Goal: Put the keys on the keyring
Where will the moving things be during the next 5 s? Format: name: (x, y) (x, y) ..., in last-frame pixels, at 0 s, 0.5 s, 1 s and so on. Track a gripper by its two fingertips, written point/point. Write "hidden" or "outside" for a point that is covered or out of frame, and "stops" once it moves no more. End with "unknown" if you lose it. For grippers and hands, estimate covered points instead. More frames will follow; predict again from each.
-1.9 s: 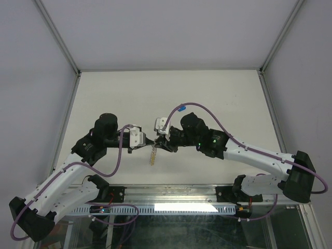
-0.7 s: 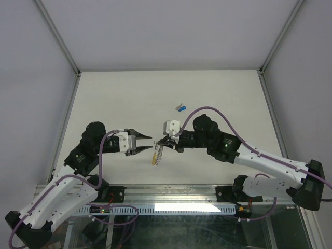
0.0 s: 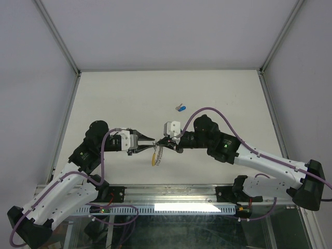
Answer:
metal keyring with yellow sleeve and clips: (158, 153) (158, 154) (158, 153) (158, 153) (159, 152) (158, 152) (160, 149) (159, 151) (155, 151) (154, 150) (152, 150)

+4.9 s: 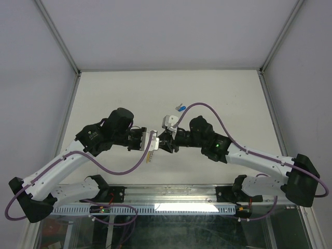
metal keyring with yellow sleeve and clips: (151, 150) (153, 150) (153, 151) (154, 151) (157, 154) (159, 155) stops
robot's left gripper: (151, 143)/(151, 143) (150, 143)/(150, 143) (150, 143)/(150, 143) (151, 141)/(150, 145) (151, 143)/(151, 149) (156, 143)/(156, 147) (156, 146)/(156, 147) (158, 147)/(158, 147) (156, 142)/(156, 145) (159, 142)/(159, 146) (160, 144)/(160, 146)
robot's right gripper: (154, 145)/(155, 140) (152, 147)/(153, 141) (151, 145)/(152, 140) (151, 145)/(151, 145) (157, 144)/(157, 143) stops

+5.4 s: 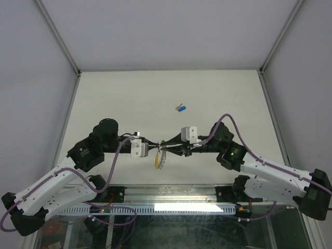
metal keyring with yellow sleeve and clips: (161, 155) (154, 149) (151, 153) (151, 155) (153, 153) (154, 151) (153, 154) (155, 157) (158, 155) stops
robot's left gripper: (159, 145)/(159, 146) (151, 139)/(151, 140) (146, 147)/(146, 147) (146, 146)/(146, 147) (146, 146)/(146, 147) (146, 146)/(145, 147) (145, 141)/(145, 148) (151, 143)/(152, 149) (154, 143)/(155, 150) (154, 144)/(155, 149) (156, 145)/(156, 147)
robot's right gripper: (160, 148)/(160, 145) (162, 144)/(163, 138) (158, 145)/(159, 140) (151, 152)/(151, 146) (148, 149)/(149, 143) (147, 147)/(147, 147) (150, 145)/(150, 145) (155, 143)/(155, 143) (158, 144)/(158, 144) stops

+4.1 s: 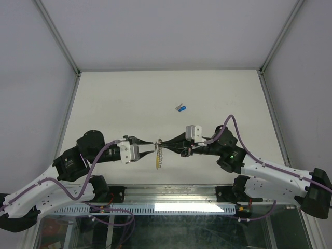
metal keyring with yellow sleeve and clips: (159, 154) (159, 156) (160, 154) (160, 152) (160, 154) (160, 156) (162, 154) (163, 153) (166, 150) (172, 149) (173, 148)
robot's left gripper: (154, 144)/(155, 150) (155, 144)/(156, 149) (156, 145)/(156, 147) (157, 146)/(157, 146) (160, 147)/(160, 148) (159, 147)/(159, 148) (158, 146)/(158, 147) (155, 138)/(157, 147) (157, 129)/(162, 142) (157, 127)/(165, 141) (160, 131)/(168, 145)
robot's right gripper: (159, 144)/(159, 144) (159, 145)/(159, 145) (160, 146)/(160, 146) (160, 145)/(160, 145) (160, 145)/(160, 145) (160, 144)/(160, 143) (160, 144)/(160, 144) (163, 142)/(163, 142) (167, 141)/(167, 141) (175, 142)/(175, 142) (176, 140)/(176, 140)

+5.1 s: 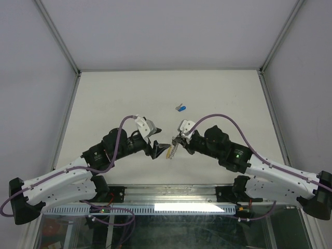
metal keyring with yellow sleeve and clips: (173, 148) (173, 144) (170, 142) (170, 142) (170, 144) (168, 141) (165, 139) stops
robot's left gripper: (162, 131)/(170, 144) (166, 133)/(173, 144) (170, 138)/(172, 141) (170, 140)/(170, 141) (169, 142)/(169, 143) (165, 140)/(165, 141) (161, 140)/(162, 141) stops
robot's right gripper: (175, 138)/(175, 138) (174, 133)/(174, 133) (173, 131)/(173, 131) (170, 135)/(171, 134) (175, 131)/(178, 127) (180, 138)/(183, 133) (170, 149)/(171, 143) (167, 147)/(168, 141) (166, 145)/(168, 139) stops

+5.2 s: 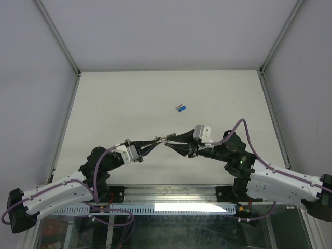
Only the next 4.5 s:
metal keyring with yellow sleeve and clips: (164, 139) (164, 138) (164, 137) (164, 137) (164, 137) (164, 136) (163, 136) (162, 132) (161, 130) (160, 129)
robot's left gripper: (161, 140)/(161, 141) (161, 140)/(161, 140) (161, 138)/(161, 139) (161, 138)/(162, 139) (161, 138)/(161, 139) (161, 138)/(162, 139) (161, 138)/(161, 138) (161, 131)/(161, 132) (158, 131)/(159, 132) (158, 131)/(158, 131)
robot's right gripper: (165, 143)/(166, 139) (165, 140)/(165, 138) (165, 138)/(165, 138) (163, 141)/(163, 140) (164, 140)/(164, 138) (165, 139)/(166, 138) (166, 136)/(166, 136) (166, 130)/(166, 130) (166, 128)/(166, 128) (164, 127)/(164, 127)

